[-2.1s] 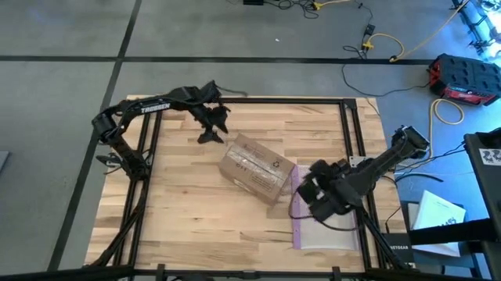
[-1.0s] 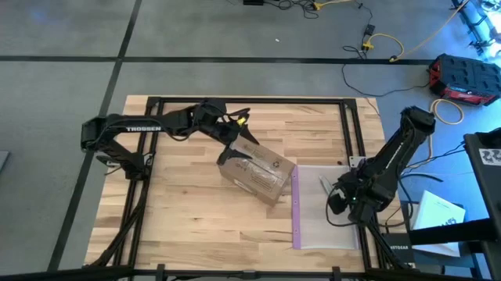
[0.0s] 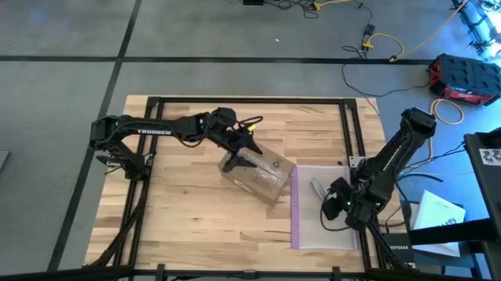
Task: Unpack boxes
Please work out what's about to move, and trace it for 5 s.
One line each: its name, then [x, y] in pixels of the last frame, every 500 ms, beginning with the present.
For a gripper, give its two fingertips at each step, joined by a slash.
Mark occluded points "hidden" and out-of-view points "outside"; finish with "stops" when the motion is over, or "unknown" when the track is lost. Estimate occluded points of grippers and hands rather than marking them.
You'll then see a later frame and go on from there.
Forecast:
gray utility knife: [322, 193] [305, 176] [289, 159] [278, 149] [269, 144] [265, 140] [265, 140] [265, 141] [265, 146] stops
robot's left gripper: [262, 155]/[257, 167] [263, 135]/[262, 143] [263, 137]/[260, 145] [264, 138]/[261, 147] [264, 138]/[262, 147] [264, 137]/[261, 147] [263, 140]/[262, 142] [262, 140]/[262, 143] [261, 145]/[261, 147] stops
robot's right gripper: [325, 205]/[328, 203] [328, 187]/[331, 183] [300, 160]/[302, 156] [284, 149]/[286, 145] [278, 146]/[279, 142] [277, 146]/[279, 141] [277, 146]/[278, 141] [279, 144]/[279, 144] [283, 157]/[286, 148] [268, 156]/[272, 145] [256, 153]/[259, 144]

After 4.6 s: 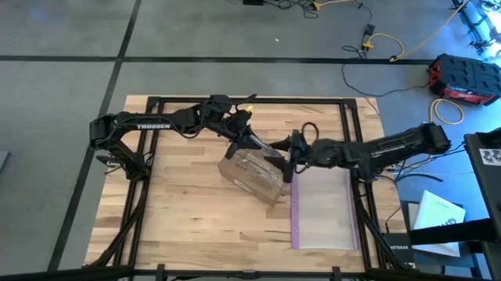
gray utility knife: [265, 147] [265, 147] [268, 145] [276, 142] [291, 145] [303, 160] [295, 174] [291, 175] [288, 172] stops
robot's left gripper: [262, 145]/[261, 148] [263, 146]/[262, 148] [263, 144]/[262, 147] [260, 139]/[257, 147] [248, 133]/[245, 145] [244, 144]/[240, 155] [245, 157]/[240, 167] stops
robot's right gripper: [264, 156]/[267, 145] [257, 153]/[259, 144] [259, 150]/[260, 147] [261, 148]/[262, 144] [292, 145]/[294, 142] [295, 167]/[297, 165] [289, 185]/[291, 183] [286, 181]/[288, 178] stops

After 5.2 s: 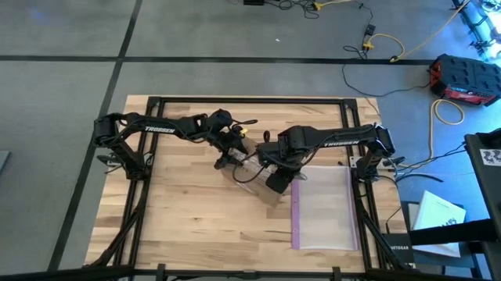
brown cardboard box: [257, 169] [257, 169] [257, 169] [257, 169] [256, 169] [255, 167] [253, 164] [253, 163] stops
robot's left gripper: [246, 157]/[242, 167] [246, 157]/[242, 167] [247, 157]/[243, 167] [247, 157]/[242, 167] [246, 154]/[242, 164] [244, 151]/[240, 160] [242, 146]/[238, 156] [241, 144]/[237, 154] [240, 144]/[237, 153] stops

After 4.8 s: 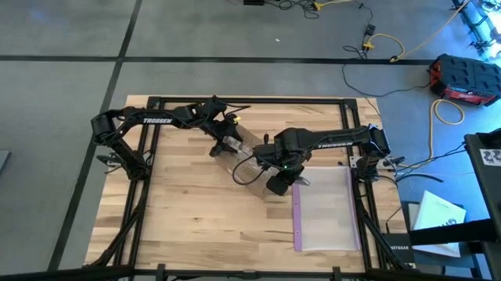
gray utility knife: [292, 176] [294, 180] [303, 182] [321, 182] [320, 171] [308, 166] [311, 167] [309, 166] [306, 163] [303, 162] [300, 161]
robot's left gripper: [239, 141]/[235, 150] [239, 141]/[235, 150] [238, 139]/[235, 149] [239, 140]/[236, 150] [243, 140]/[244, 151] [245, 144]/[247, 155] [251, 142]/[252, 154] stops
robot's right gripper: [290, 186]/[292, 184] [290, 187]/[292, 185] [291, 192]/[293, 190] [314, 188]/[316, 186] [315, 171]/[317, 171] [298, 165]/[300, 166] [299, 165]/[302, 165] [298, 164]/[300, 164] [297, 163]/[299, 163] [292, 162]/[294, 161] [291, 161]/[292, 160]

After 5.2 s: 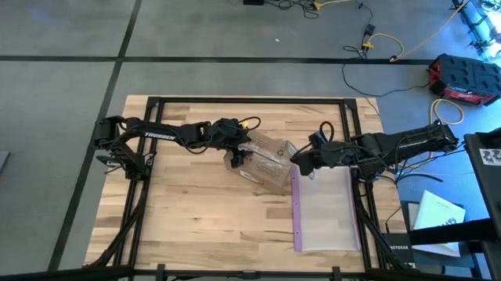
gray utility knife: [300, 161] [297, 165] [298, 164] [312, 171] [313, 176] [306, 183] [306, 186] [305, 190] [304, 193] [304, 194] [310, 193]
robot's left gripper: [251, 141]/[253, 152] [251, 141]/[253, 152] [251, 141]/[253, 152] [251, 141]/[253, 152] [256, 142]/[256, 154] [265, 138]/[264, 151] [263, 137]/[263, 150] [265, 151]/[262, 163] [269, 118]/[268, 129] [260, 117]/[260, 127] [243, 126]/[242, 136]
robot's right gripper: [291, 160]/[293, 159] [288, 166]/[290, 165] [289, 165]/[291, 164] [303, 170]/[305, 170] [304, 174]/[307, 174] [298, 179]/[301, 180] [300, 179]/[302, 180] [299, 181]/[301, 182] [295, 190]/[298, 191] [291, 196]/[293, 196] [295, 194]/[297, 195]

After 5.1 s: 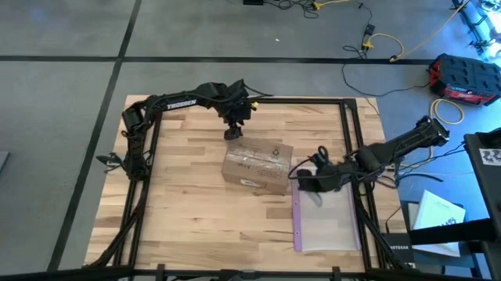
gray utility knife: [311, 193] [309, 184] [308, 176] [306, 167] [306, 166] [305, 166] [311, 162] [303, 166] stops
robot's left gripper: [243, 126]/[242, 135] [259, 130]/[255, 141] [267, 149]/[261, 159] [267, 156]/[261, 166] [268, 155]/[262, 165] [269, 154]/[264, 164] [272, 152]/[267, 163] stops
robot's right gripper: [300, 190]/[302, 190] [306, 177]/[309, 177] [301, 170]/[303, 170] [298, 170]/[300, 170] [297, 171]/[300, 171] [298, 170]/[301, 170] [305, 163]/[309, 163] [299, 167]/[302, 167] stops

